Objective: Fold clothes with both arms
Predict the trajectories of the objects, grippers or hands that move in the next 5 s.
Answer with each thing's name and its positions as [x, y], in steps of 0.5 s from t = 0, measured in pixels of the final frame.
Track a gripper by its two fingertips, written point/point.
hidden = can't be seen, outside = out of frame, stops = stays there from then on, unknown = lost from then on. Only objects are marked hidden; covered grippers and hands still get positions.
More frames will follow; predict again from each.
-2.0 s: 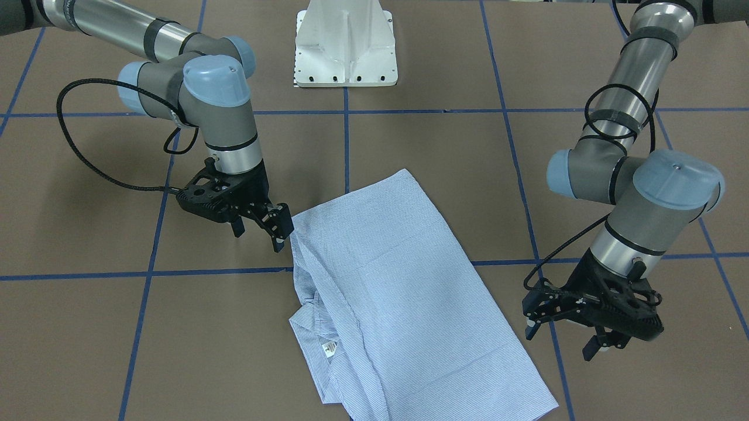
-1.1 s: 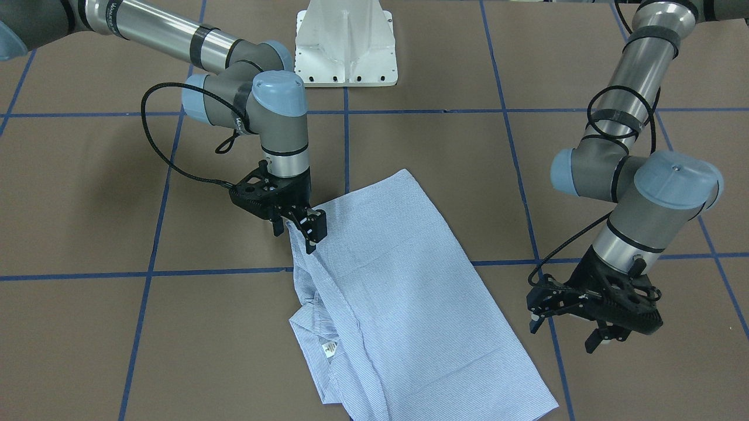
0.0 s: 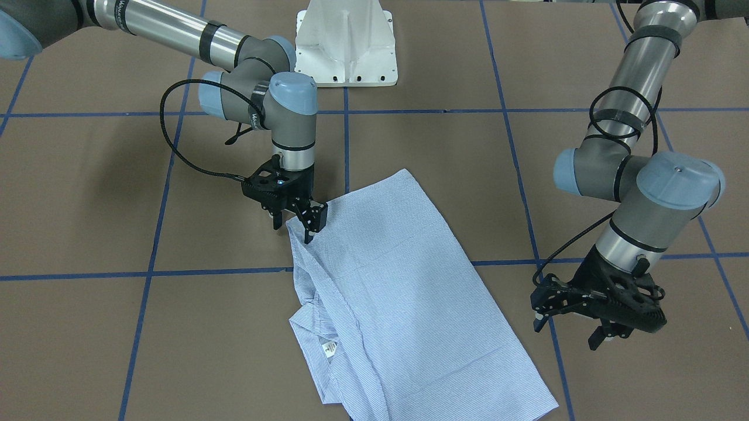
light blue striped shirt: [404, 320] [404, 320] [404, 320] [404, 320] [404, 320] [405, 319] [393, 298] [377, 268] [364, 243] stops
robot's left gripper: [588, 345]/[537, 328] [588, 345]/[538, 328] [588, 345]/[538, 328] [588, 345]/[537, 328] [588, 345]/[537, 327] [588, 345]/[537, 327] [581, 324]/[532, 304] [543, 245]/[501, 221] [497, 156]/[463, 135] [449, 134]/[419, 121] [423, 120]/[396, 112]
robot's right gripper: [308, 242]/[279, 229] [305, 241]/[285, 232] [308, 239]/[286, 230] [308, 241]/[287, 232] [312, 240]/[296, 233] [310, 234]/[308, 234] [319, 219]/[318, 218] [312, 151]/[310, 150] [309, 131]/[308, 130] stops

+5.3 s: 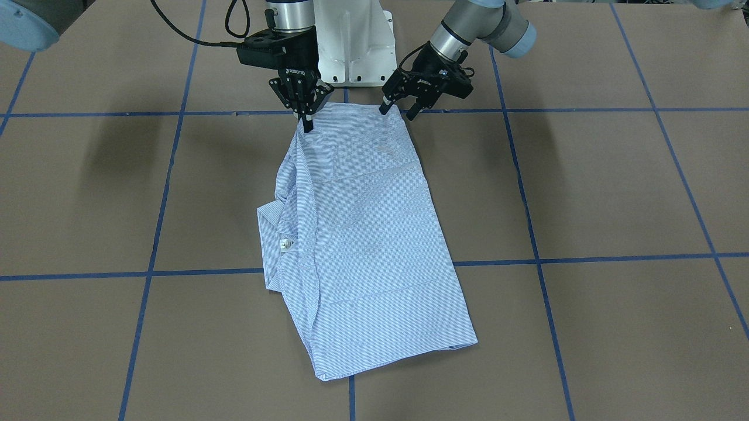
light blue striped shirt: [364, 243] [364, 243] [362, 226] [359, 198] [355, 170] [361, 185] [368, 210] [372, 223] [375, 228] [378, 232] [380, 235]
robot's left gripper: [407, 120]/[382, 114] [403, 124]/[381, 119] [394, 122]/[384, 120] [384, 95]/[384, 95] [387, 43]/[387, 43] [404, 91]/[404, 90] [427, 181]/[427, 181] [451, 235]/[451, 235] [464, 247]/[448, 247] [511, 246]/[465, 236] [616, 239]/[562, 221]
robot's right gripper: [308, 132]/[306, 132] [308, 132]/[306, 132] [307, 132]/[306, 132] [302, 128]/[301, 128] [286, 88]/[284, 88] [299, 111]/[298, 111] [318, 191]/[316, 191] [340, 252]/[338, 251] [352, 268]/[341, 264] [352, 274]/[305, 261] [235, 245]/[177, 239]

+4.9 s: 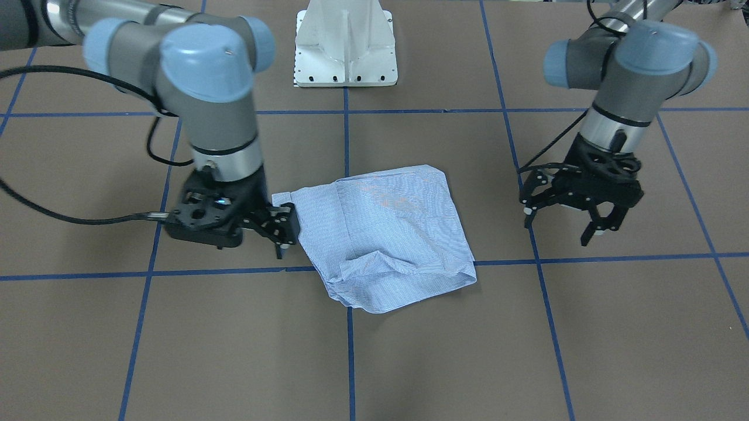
robot's left gripper: [581, 243]/[530, 226] outside/[699, 208] outside outside outside outside outside outside outside stops
robot's right gripper: [278, 254]/[223, 246] [66, 213]/outside outside outside outside outside outside outside stops

